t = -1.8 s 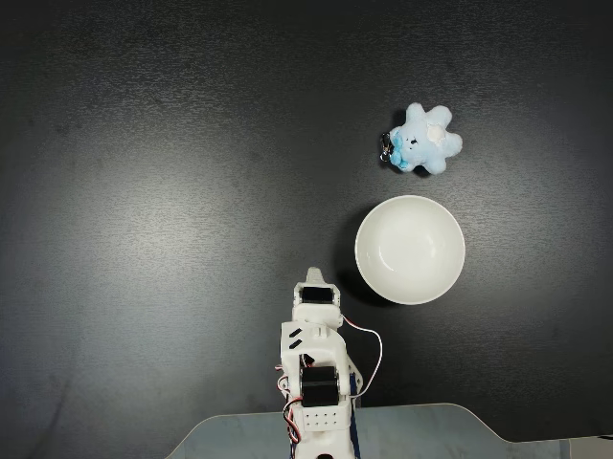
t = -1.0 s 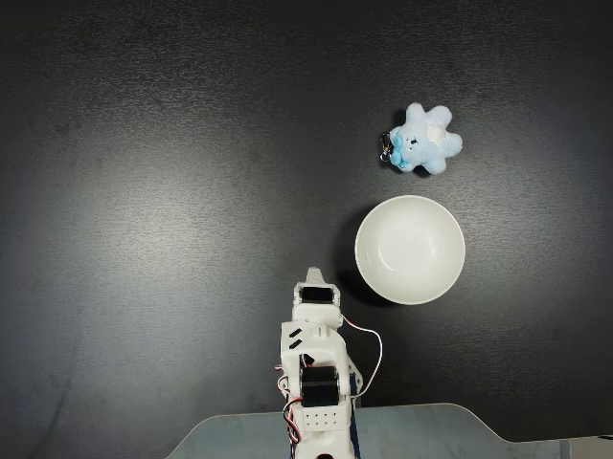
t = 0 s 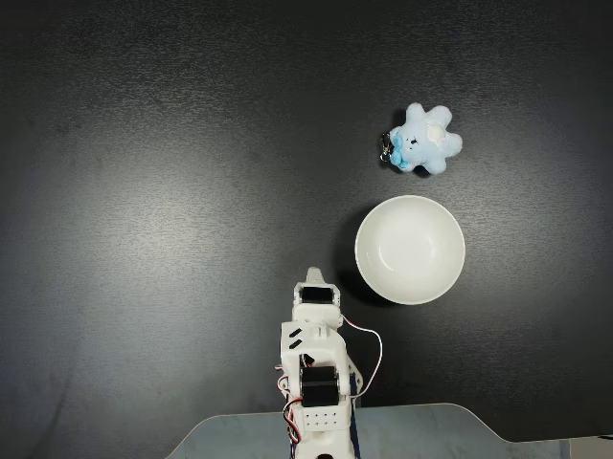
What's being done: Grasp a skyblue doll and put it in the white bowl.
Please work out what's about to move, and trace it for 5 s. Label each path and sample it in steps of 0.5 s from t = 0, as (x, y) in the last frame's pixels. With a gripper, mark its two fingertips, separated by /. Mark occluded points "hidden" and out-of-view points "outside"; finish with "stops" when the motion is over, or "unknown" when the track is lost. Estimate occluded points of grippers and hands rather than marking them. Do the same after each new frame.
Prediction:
white robot gripper: (314, 269)/(315, 273) (314, 269)/(315, 273) (312, 255)/(313, 259) outside (379, 370)/(381, 375) (508, 231)/(509, 237) (557, 132)/(555, 138) (511, 118)/(509, 124) (471, 144)/(470, 149) (437, 151)/(438, 156) (427, 152)/(429, 159)

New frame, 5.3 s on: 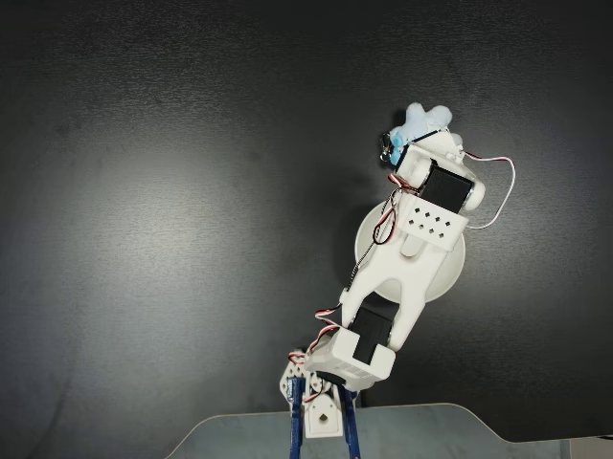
white robot gripper: (423, 152)/(427, 162) (411, 138)/(425, 163) (399, 125)/(422, 164) (391, 111)/(422, 165) (405, 98)/(429, 161) (418, 85)/(436, 157) (425, 102)/(438, 165) (401, 100)/(423, 153) (396, 104)/(421, 151) (407, 112)/(426, 151) (419, 121)/(430, 150)

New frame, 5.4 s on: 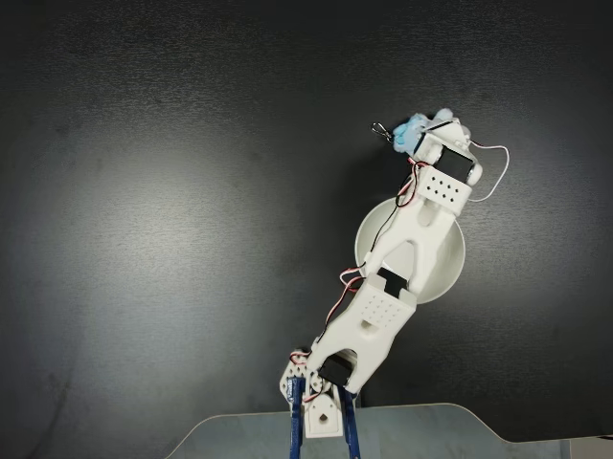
sky-blue plush doll: (430, 135) (454, 125) (428, 184) (414, 237) (408, 243) (406, 246) (407, 246) stops
white robot gripper: (428, 127)/(434, 150) (458, 112)/(460, 133) (436, 172)/(437, 194) (423, 228)/(423, 247) (417, 233)/(416, 254) (422, 205)/(419, 256) (406, 199)/(402, 255) (373, 219)/(370, 254) (339, 239)/(338, 253) (324, 257)/(324, 262) (321, 267)/(321, 271)

